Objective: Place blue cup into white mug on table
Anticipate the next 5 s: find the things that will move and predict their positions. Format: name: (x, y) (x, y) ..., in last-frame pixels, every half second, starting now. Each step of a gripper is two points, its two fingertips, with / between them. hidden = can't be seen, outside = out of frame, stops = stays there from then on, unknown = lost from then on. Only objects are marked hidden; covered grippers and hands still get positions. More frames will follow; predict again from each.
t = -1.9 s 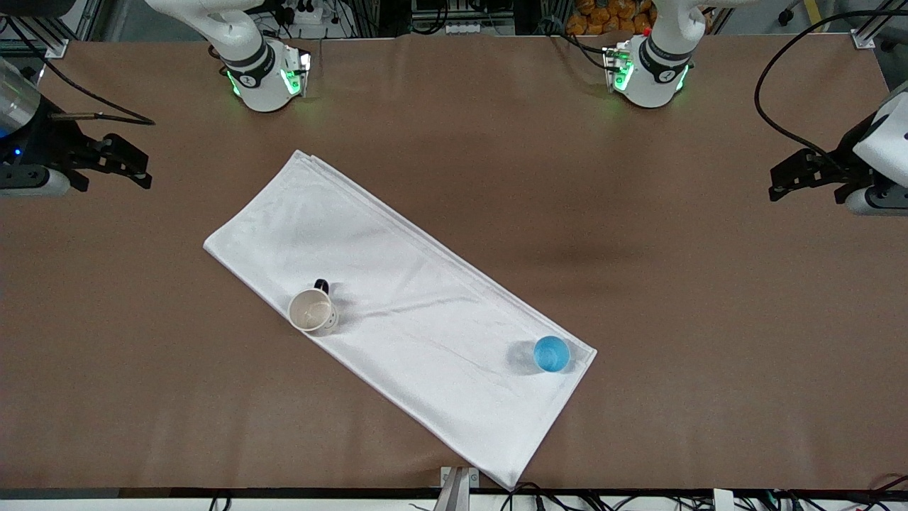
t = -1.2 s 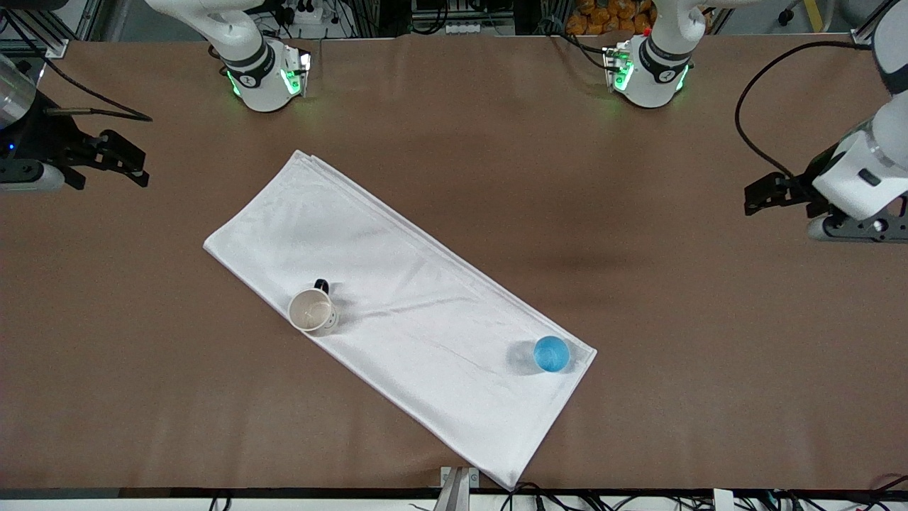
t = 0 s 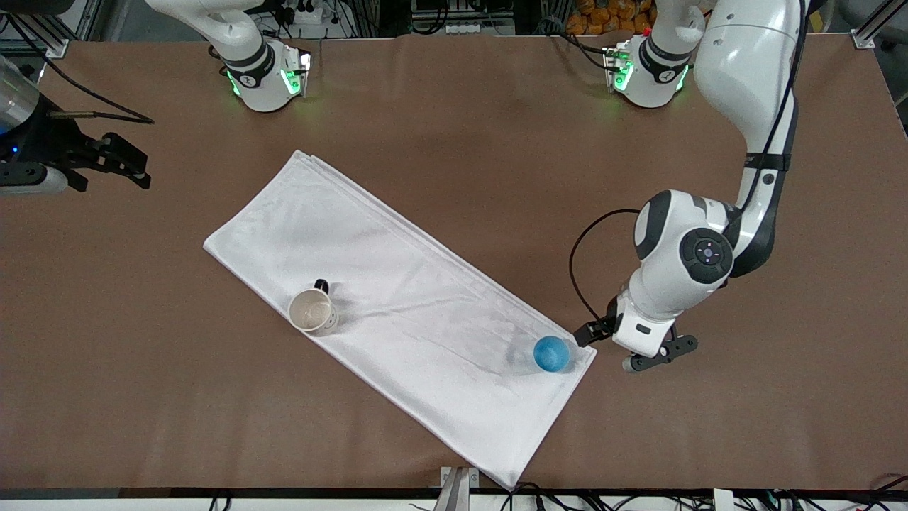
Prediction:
blue cup: (552, 353) (552, 353) (552, 353) (552, 353) (560, 355) (599, 339) (635, 308) (652, 287) (665, 286) (684, 291) (686, 294)
white mug: (314, 309) (314, 309) (314, 309) (314, 309) (314, 309) (314, 309) (314, 309) (314, 309) (314, 311) (322, 313) (370, 297)
robot's left gripper: (583, 343)/(620, 329) (565, 353)/(601, 339) (555, 358)/(590, 344) (553, 355)/(569, 347) (567, 359)/(568, 358) (602, 334)/(604, 333) (656, 310)/(658, 309) (668, 284)/(670, 283) (681, 285)/(683, 285) (693, 289)/(695, 288) (699, 294)/(701, 294)
robot's right gripper: (89, 186)/(147, 184) (105, 193)/(161, 190) (164, 217)/(215, 215) (220, 252)/(266, 249) (267, 269)/(309, 268) (282, 286)/(321, 285) (293, 284)/(331, 283) (295, 285)/(331, 285) (308, 290)/(322, 290) (313, 294)/(320, 294) (366, 272)/(375, 273)

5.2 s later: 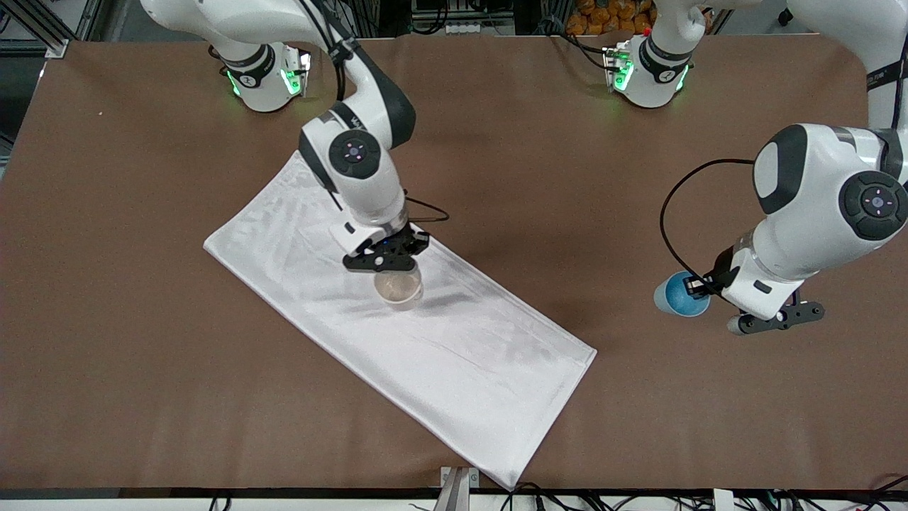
blue cup: (682, 294) (682, 297) (681, 297) (682, 297) (678, 298) (664, 297) (624, 291) (558, 271) (539, 268) (535, 238) (525, 241)
white mug: (399, 285) (468, 258) (499, 241) (515, 247) stops
robot's left gripper: (695, 295)/(697, 294) (696, 298)/(698, 297) (695, 298)/(697, 297) (696, 298)/(698, 298) (691, 298)/(693, 298) (677, 297)/(679, 296) (637, 289)/(639, 289) (572, 268)/(574, 267) (552, 262)/(554, 261) (549, 234)/(550, 233) (537, 236)/(538, 235)
robot's right gripper: (397, 257)/(406, 257) (466, 234)/(474, 234) (496, 218)/(504, 219) (512, 225)/(520, 225) (520, 221)/(527, 221) (513, 220)/(535, 221) (485, 209)/(527, 213) (393, 175)/(447, 173) (229, 186)/(292, 177) (129, 225)/(190, 222) (114, 223)/(173, 222)

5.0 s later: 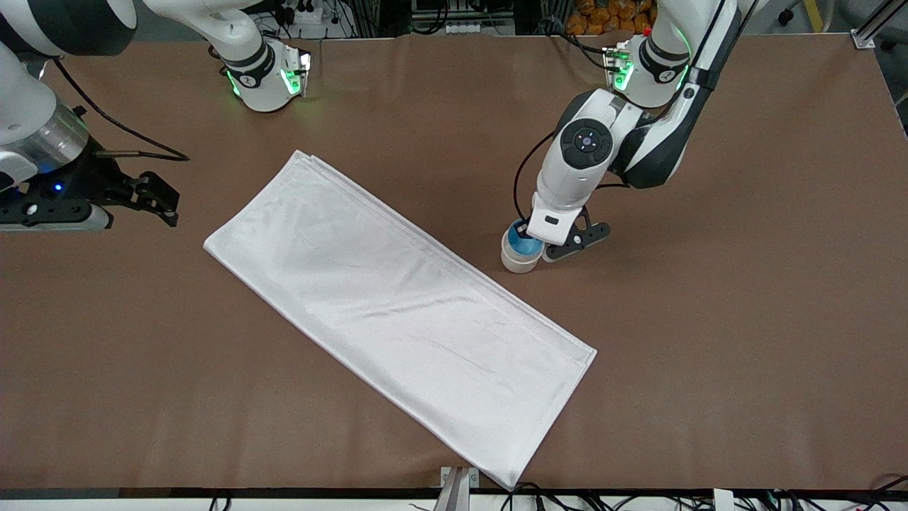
robot's left gripper: (537, 236)/(538, 235) (539, 237)/(540, 237) (538, 235)/(540, 235) (535, 241)/(538, 239) (526, 252)/(555, 237) (606, 276)/(648, 266) (675, 257)/(721, 251) (675, 218)/(721, 212) (732, 221)/(783, 220) (741, 210)/(796, 210) (736, 196)/(793, 198)
robot's right gripper: (114, 223)/(173, 222) (98, 227)/(157, 227) (97, 228)/(155, 227) (101, 228)/(158, 228) (105, 230)/(162, 230) stops

